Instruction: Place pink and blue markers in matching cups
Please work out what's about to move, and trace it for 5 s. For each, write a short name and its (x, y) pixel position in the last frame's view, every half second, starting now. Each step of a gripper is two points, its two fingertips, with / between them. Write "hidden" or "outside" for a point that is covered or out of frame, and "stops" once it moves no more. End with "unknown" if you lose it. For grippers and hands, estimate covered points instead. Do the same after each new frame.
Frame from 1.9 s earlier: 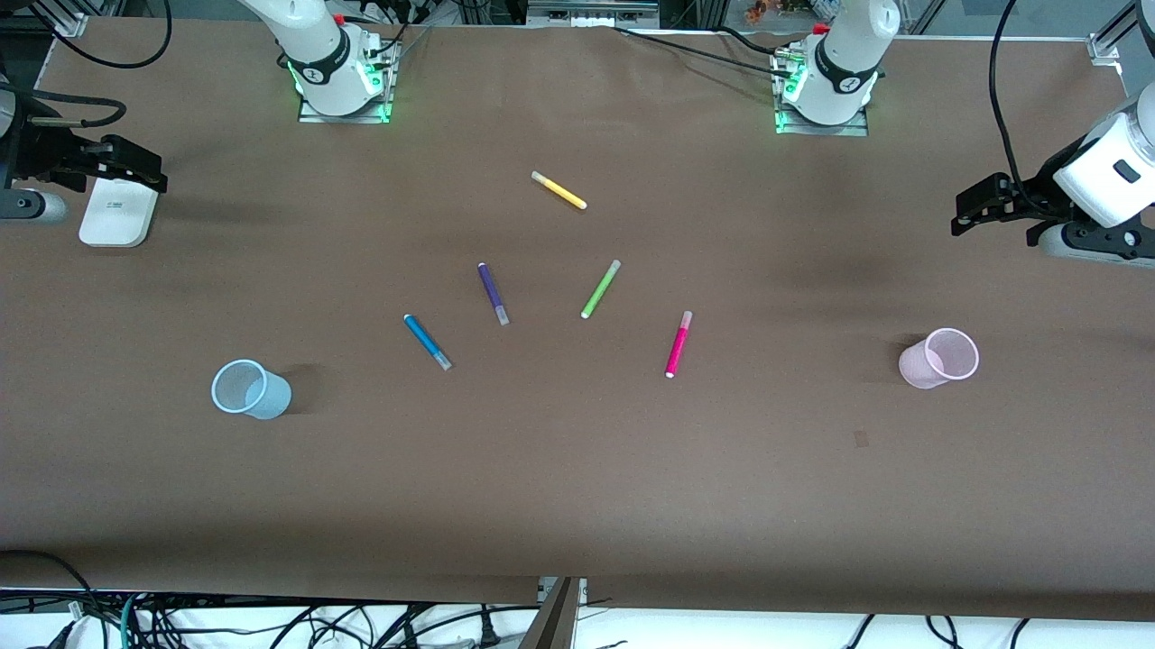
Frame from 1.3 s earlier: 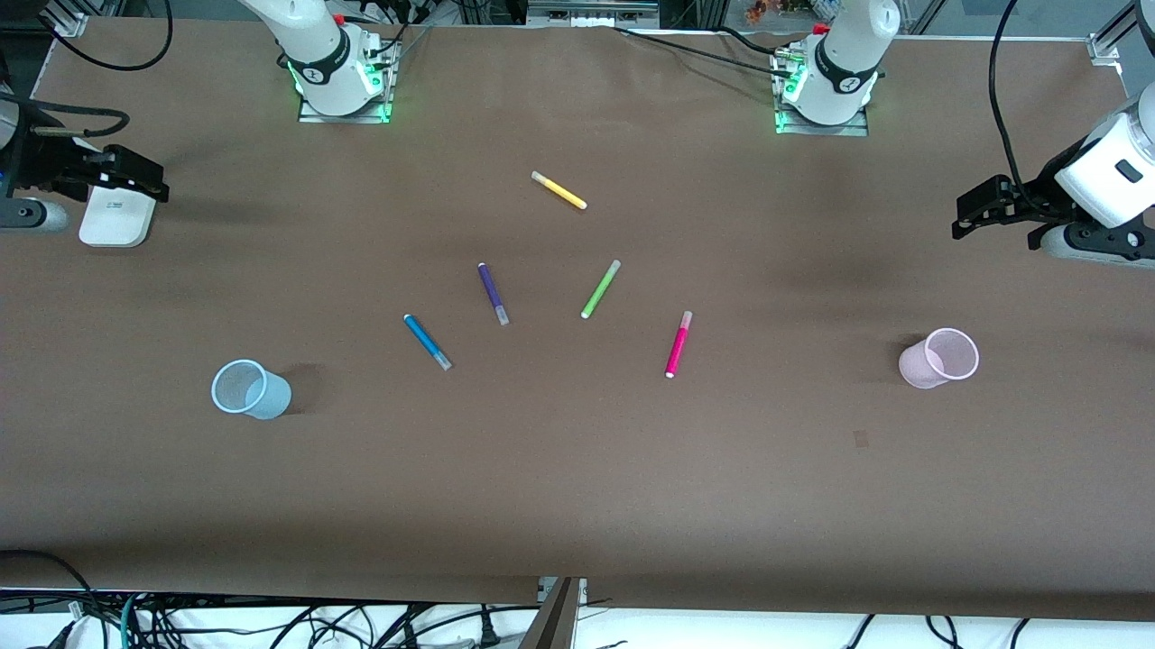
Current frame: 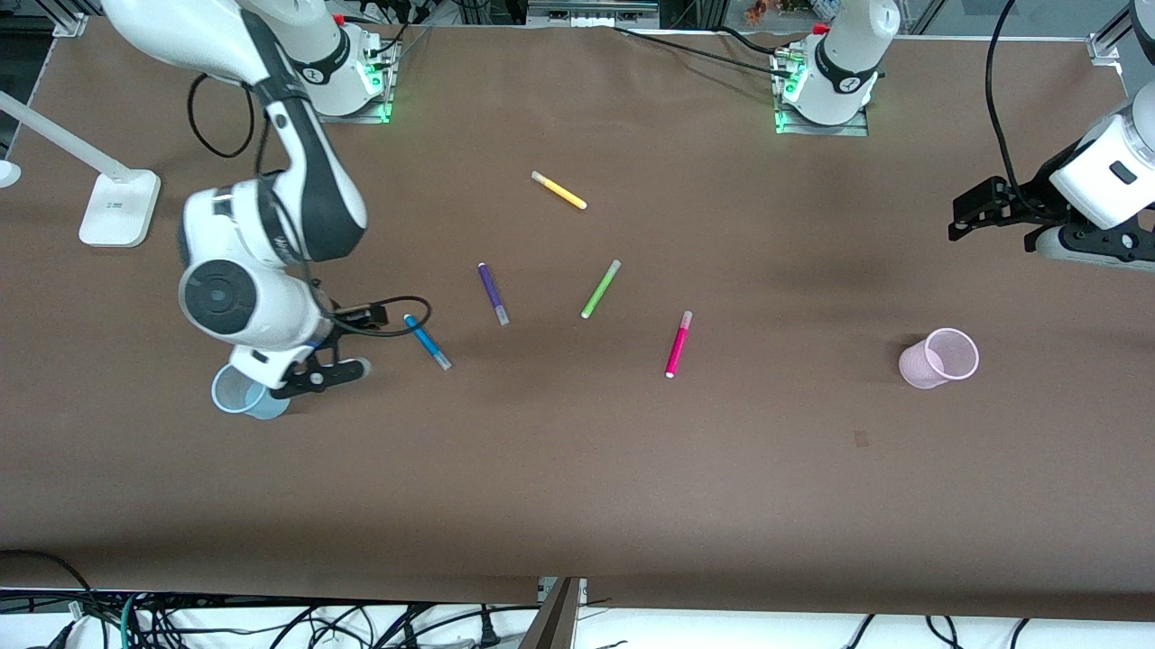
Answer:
blue marker: (426, 341) (426, 341) (426, 341) (426, 341) (426, 341) (426, 341) (377, 362) (345, 370) (298, 377) (261, 383) (253, 384)
pink marker: (679, 344) (679, 344) (679, 344) (679, 344) (679, 344) (679, 344) (681, 345) (725, 337) hidden hidden hidden
robot's left gripper: (953, 234)/(1022, 243) (922, 244)/(990, 257) (785, 324)/(842, 338) (679, 324)/(729, 336) (667, 329)/(713, 341) (663, 323)/(705, 333) (676, 329)/(688, 331) (717, 319)/(726, 321) (824, 285)/(833, 290) (946, 296)/(956, 302) (1004, 309)/(1013, 318)
robot's right gripper: (317, 339)/(372, 326) (371, 358)/(419, 338) (395, 375)/(439, 351) (409, 369)/(450, 344) (416, 363)/(444, 346) (427, 358)/(434, 353) (400, 373)/(407, 368) (347, 381)/(355, 374) (286, 390)/(292, 382) (271, 393)/(276, 384) (260, 397)/(265, 387)

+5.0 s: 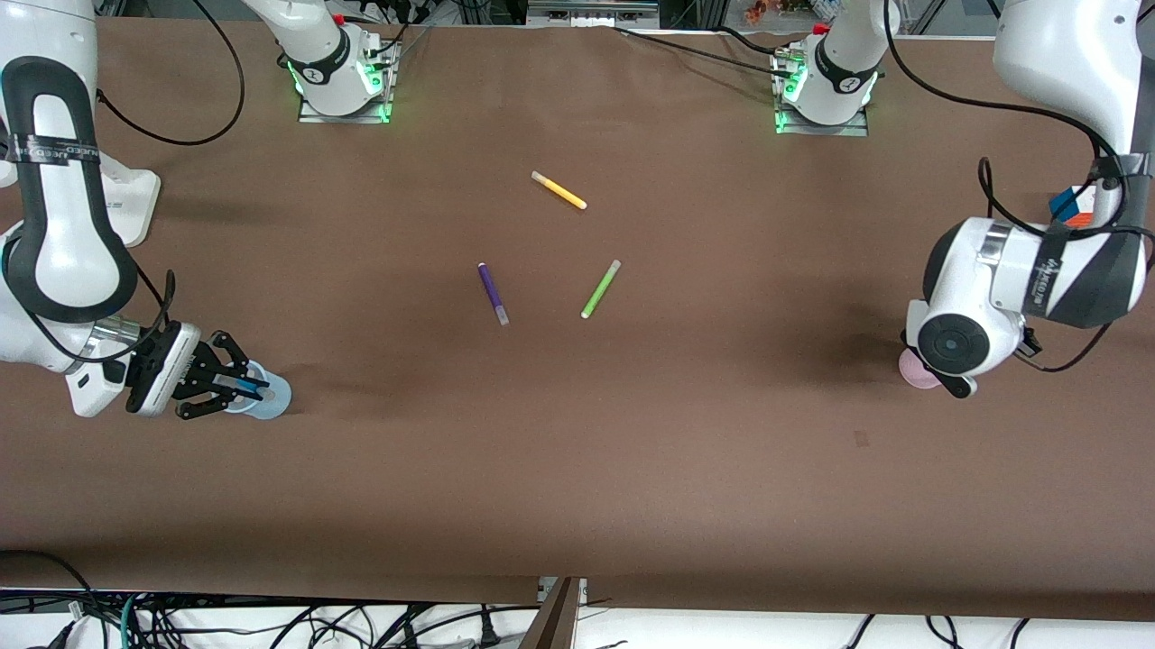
robot's left gripper: (1004, 309)/(1012, 317) (1010, 321)/(1018, 329) (993, 310)/(1014, 334) (949, 314)/(1001, 352) (898, 337)/(963, 357) (932, 297)/(1009, 306) (912, 263)/(983, 270) (931, 259)/(998, 264) (942, 248)/(1009, 254) stops
robot's right gripper: (260, 397)/(265, 387) (254, 394)/(258, 385) (256, 393)/(260, 383) (249, 395)/(255, 380) (206, 423)/(230, 369) (195, 414)/(222, 361) (191, 378)/(236, 336) (176, 287)/(238, 272) (148, 210)/(216, 206) (103, 176)/(178, 173) (97, 177)/(171, 176)

